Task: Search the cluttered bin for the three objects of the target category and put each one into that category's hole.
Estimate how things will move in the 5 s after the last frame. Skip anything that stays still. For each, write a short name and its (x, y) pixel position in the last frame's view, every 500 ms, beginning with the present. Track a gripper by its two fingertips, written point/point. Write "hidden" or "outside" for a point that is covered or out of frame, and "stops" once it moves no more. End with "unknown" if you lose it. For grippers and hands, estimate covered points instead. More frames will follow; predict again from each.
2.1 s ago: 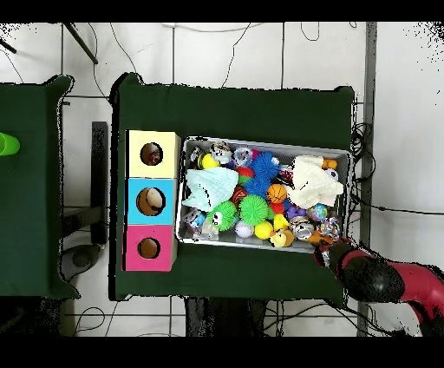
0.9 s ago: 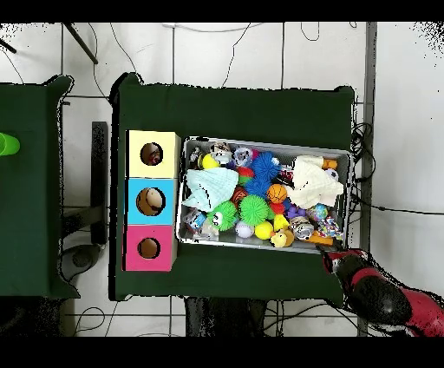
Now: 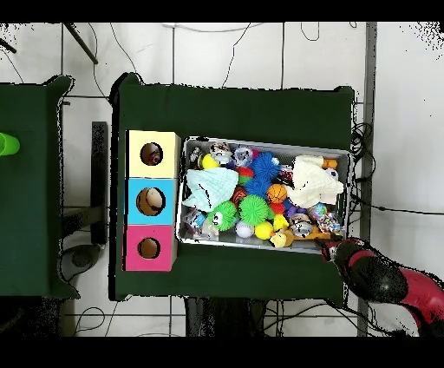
green plastic cup: (7, 144) (7, 144) (7, 144) (7, 144) (0, 126) hidden hidden hidden hidden hidden hidden
gripper: (318, 237)/(330, 235) (320, 235)/(332, 233) (326, 230)/(338, 228) (331, 228)/(338, 227) (354, 224)/(354, 224) (365, 222)/(366, 222) (362, 217)/(376, 216) (345, 211)/(360, 210) (308, 230)/(322, 230) (325, 248)/(339, 251) (342, 264)/(355, 268)

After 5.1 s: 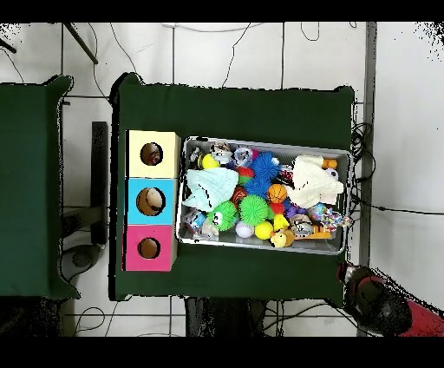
gripper: (342, 262)/(355, 267) (336, 243)/(349, 245) (334, 241)/(348, 243) (341, 237)/(355, 240) (345, 231)/(359, 233) (348, 220)/(363, 222) (350, 212)/(365, 214) (341, 214)/(356, 215) (329, 213)/(344, 213) (332, 207)/(347, 208) (338, 211)/(352, 212)

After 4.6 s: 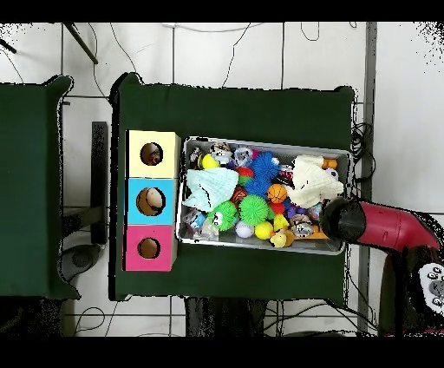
gripper: (335, 205)/(350, 207) (337, 215)/(350, 216) (336, 222)/(350, 222) (341, 225)/(355, 227) (351, 227)/(366, 230) (344, 226)/(360, 229) (330, 228)/(345, 230) (328, 232)/(343, 235) (334, 238)/(348, 241) (332, 237)/(346, 240) (329, 236)/(343, 238)

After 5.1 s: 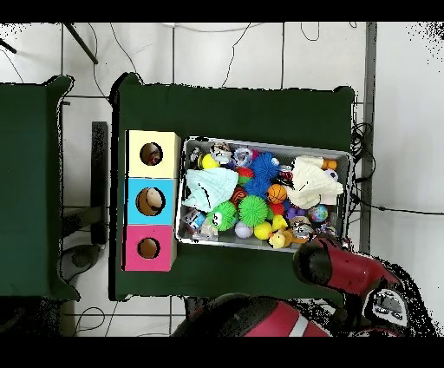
multicolored wrapped packet: (325, 232) (325, 232) (325, 232) (326, 235) (332, 240) (332, 237) (322, 228) hidden hidden hidden hidden
gripper: (327, 236)/(341, 238) (335, 238)/(335, 238) (335, 238)/(335, 238) (338, 240)/(338, 240) (348, 248)/(348, 248) (348, 243)/(348, 243) (326, 224)/(326, 224) (312, 218)/(312, 218) (310, 218)/(310, 218) (299, 204)/(299, 204) (268, 201)/(268, 201)

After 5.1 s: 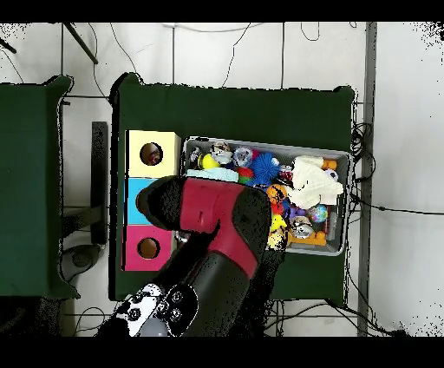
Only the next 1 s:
gripper: (267, 201)/(267, 201) (252, 203)/(252, 203) (244, 202)/(244, 202)

